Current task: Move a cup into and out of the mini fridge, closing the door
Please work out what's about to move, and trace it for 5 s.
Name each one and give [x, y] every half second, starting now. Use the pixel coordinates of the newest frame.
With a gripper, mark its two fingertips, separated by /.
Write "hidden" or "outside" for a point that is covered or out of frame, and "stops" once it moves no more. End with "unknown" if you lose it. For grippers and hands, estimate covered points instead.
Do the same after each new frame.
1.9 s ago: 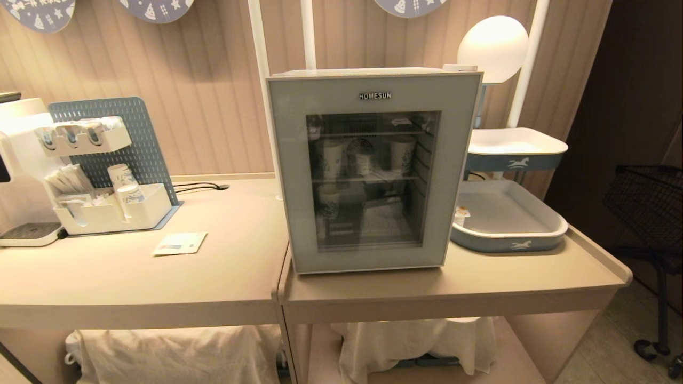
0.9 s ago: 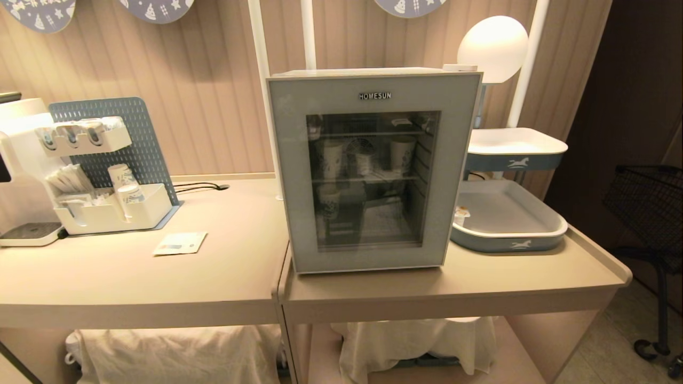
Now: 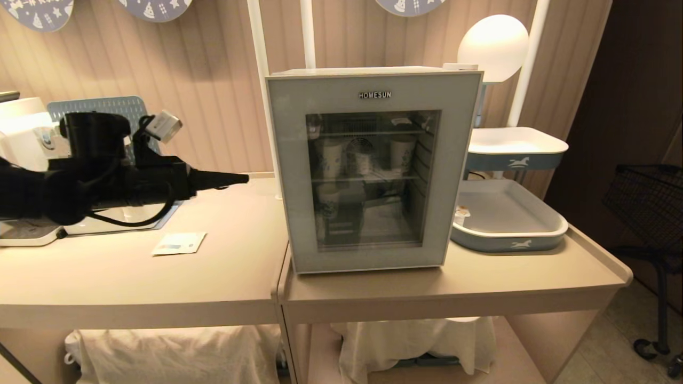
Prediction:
glass mini fridge door: [372, 173] [372, 173] [372, 173] [372, 173] [372, 173] [372, 173] [373, 175] [378, 184] [411, 217] [508, 226] [563, 220]
left gripper: [249, 178]/[228, 186] [275, 193]/[267, 188] [278, 196]/[270, 189] [279, 198]/[271, 190] [287, 196]/[275, 189] [299, 194]/[281, 187] [297, 203]/[281, 196] [298, 219]/[288, 213] [332, 276]/[325, 270] [324, 286]/[318, 281] [215, 247]/[209, 244]

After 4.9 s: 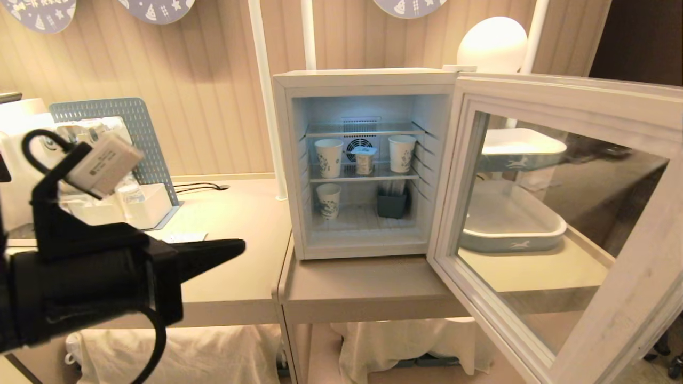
glass mini fridge door: [563, 221] [563, 215] [563, 215] [563, 215] [563, 215] [563, 215] [563, 215] [568, 214] [587, 212] [617, 229] [637, 240]
small sealed yogurt cup: [365, 161] [365, 161] [365, 161] [365, 161] [365, 161] [365, 161] [365, 161] [369, 161] [381, 160] [389, 166] [391, 171]
left gripper: [245, 246]/[240, 244] [28, 247]/[23, 243] outside outside outside outside outside outside outside outside outside

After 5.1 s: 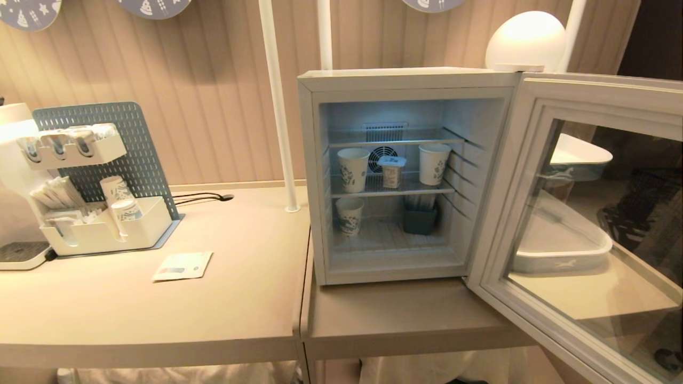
right gripper: outside outside [543, 198]/[568, 195] [487, 204]/[504, 200] [435, 197]/[455, 194] [404, 192]/[430, 189] [385, 191]/[417, 187] [377, 188]/[412, 185] [373, 186]/[409, 183] stops

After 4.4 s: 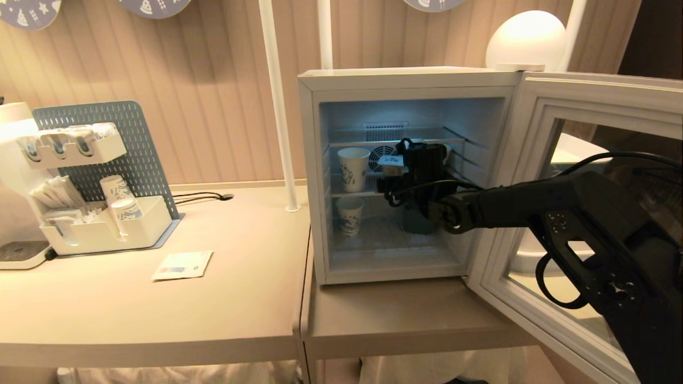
small sealed yogurt cup: [392, 172] [392, 172] [392, 172] [392, 172] [392, 172] [392, 171] [396, 172] [406, 175] [416, 179] [483, 169] [560, 155]
right gripper: [377, 182]/[411, 180] [376, 182]/[410, 180] [375, 181]/[409, 179] [375, 180]/[409, 178] [375, 179]/[408, 177] [379, 179]/[406, 178] [385, 179]/[407, 178] [394, 184]/[417, 183] [403, 188]/[427, 187] [464, 180]/[495, 179] [535, 167]/[574, 166]

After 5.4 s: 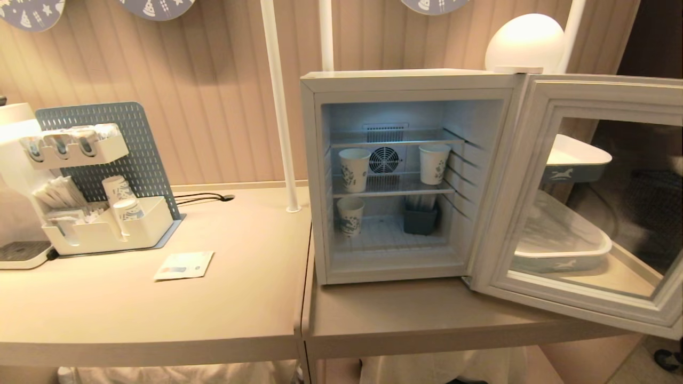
glass mini fridge door: [621, 199] [609, 193] [597, 186] [597, 186] [597, 186] [597, 186] [575, 173] [572, 170] [608, 170] [637, 170] [666, 170]

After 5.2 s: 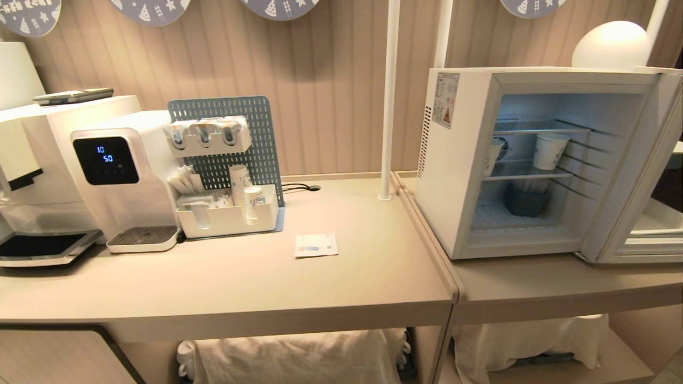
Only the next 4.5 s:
small sealed yogurt cup: hidden hidden hidden hidden hidden hidden [587, 263] [536, 254] [484, 245] [457, 240]
right gripper: outside outside outside outside outside outside [567, 273]/[596, 266] [519, 263]/[546, 258] [471, 254]/[495, 250] [445, 249]/[468, 245]

